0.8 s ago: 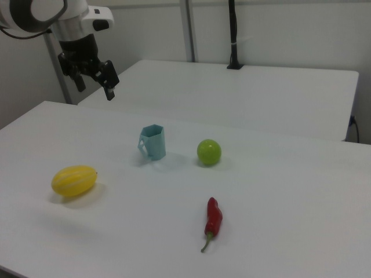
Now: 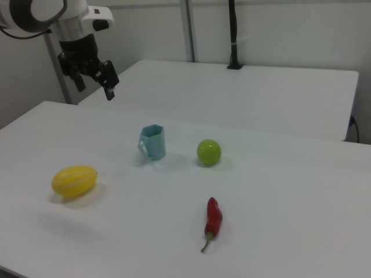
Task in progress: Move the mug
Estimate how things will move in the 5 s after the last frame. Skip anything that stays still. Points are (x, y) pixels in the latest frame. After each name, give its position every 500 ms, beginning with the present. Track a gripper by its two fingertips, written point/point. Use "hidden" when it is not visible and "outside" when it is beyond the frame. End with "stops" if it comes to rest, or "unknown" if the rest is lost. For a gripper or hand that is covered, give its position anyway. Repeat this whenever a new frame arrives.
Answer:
light blue mug: (152, 142) (152, 142) (152, 142) (152, 142) (152, 142) (152, 142) (152, 142) (153, 142) (153, 142) (154, 142) (152, 122)
gripper: (111, 98)/(84, 91) (109, 100)/(84, 92) (119, 106)/(95, 98) (133, 121)/(112, 114) (142, 129)/(125, 122) (150, 139)/(134, 131) (150, 147)/(135, 141) (151, 154)/(136, 148) (148, 154)/(143, 152) (148, 154)/(143, 152) (149, 138)/(144, 136)

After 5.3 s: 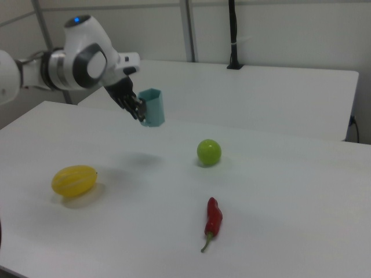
light blue mug: (150, 108) (130, 104) (122, 133) (118, 165) (126, 185) (133, 203) stops
gripper: (143, 120)/(138, 119) (123, 112)/(117, 110) (111, 140)/(103, 139) (114, 181)/(106, 179) (123, 205)/(115, 204) (129, 218)/(122, 217) (131, 219)/(122, 217) (137, 225)/(110, 219) (130, 187)/(102, 180) (99, 126)/(72, 115) (84, 106)/(61, 95)

